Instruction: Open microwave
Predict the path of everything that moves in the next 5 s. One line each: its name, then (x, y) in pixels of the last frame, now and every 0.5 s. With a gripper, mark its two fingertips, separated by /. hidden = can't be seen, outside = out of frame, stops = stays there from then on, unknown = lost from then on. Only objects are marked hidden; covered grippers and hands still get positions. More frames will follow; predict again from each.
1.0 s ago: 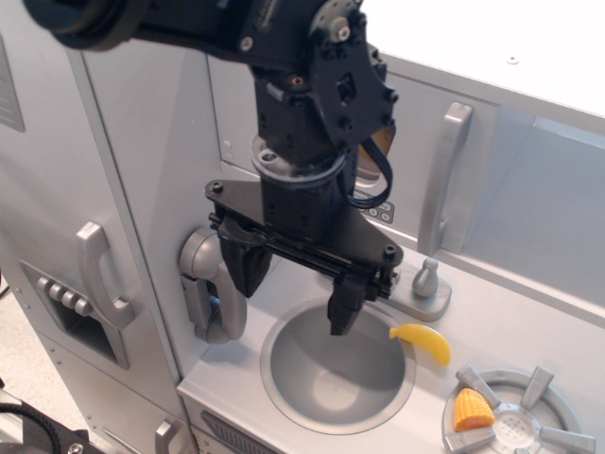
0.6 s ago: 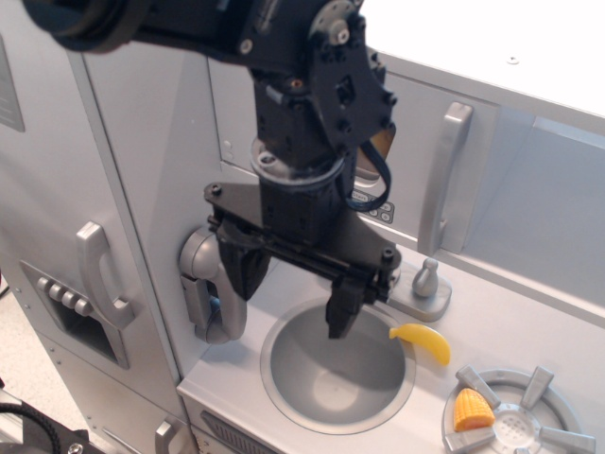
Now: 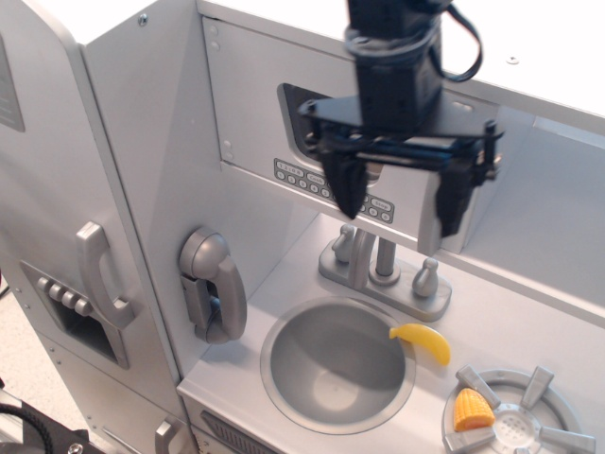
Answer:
grey microwave door: (342, 135) (342, 135) (342, 135) (342, 137) (341, 139) (330, 153) (320, 165) (320, 165) (320, 165) (296, 176) (242, 192)
black robot gripper: (351, 219)/(446, 236) (406, 201)/(499, 220) (412, 184)/(501, 204) (415, 188)/(479, 201) (419, 191)/(458, 197) (364, 229)/(420, 244) (297, 272)/(385, 301) (474, 280)/(568, 306) (512, 224)/(603, 244) (387, 208)/(467, 241) (298, 205)/(377, 234)

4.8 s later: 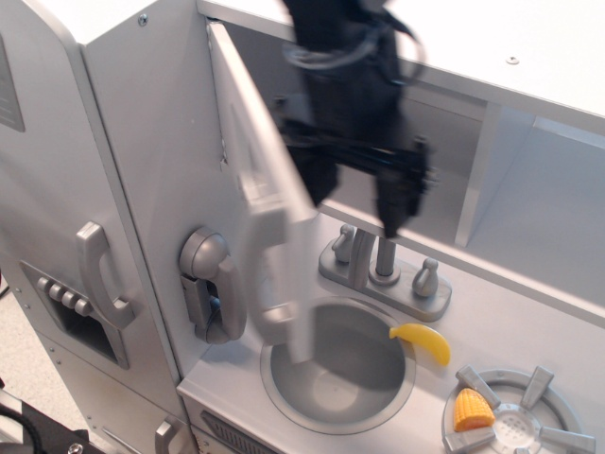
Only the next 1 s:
grey microwave door: (261, 191) (214, 193) (166, 195)
black robot gripper: (313, 208)/(390, 236) (276, 201)/(356, 231) (240, 193)/(322, 226)

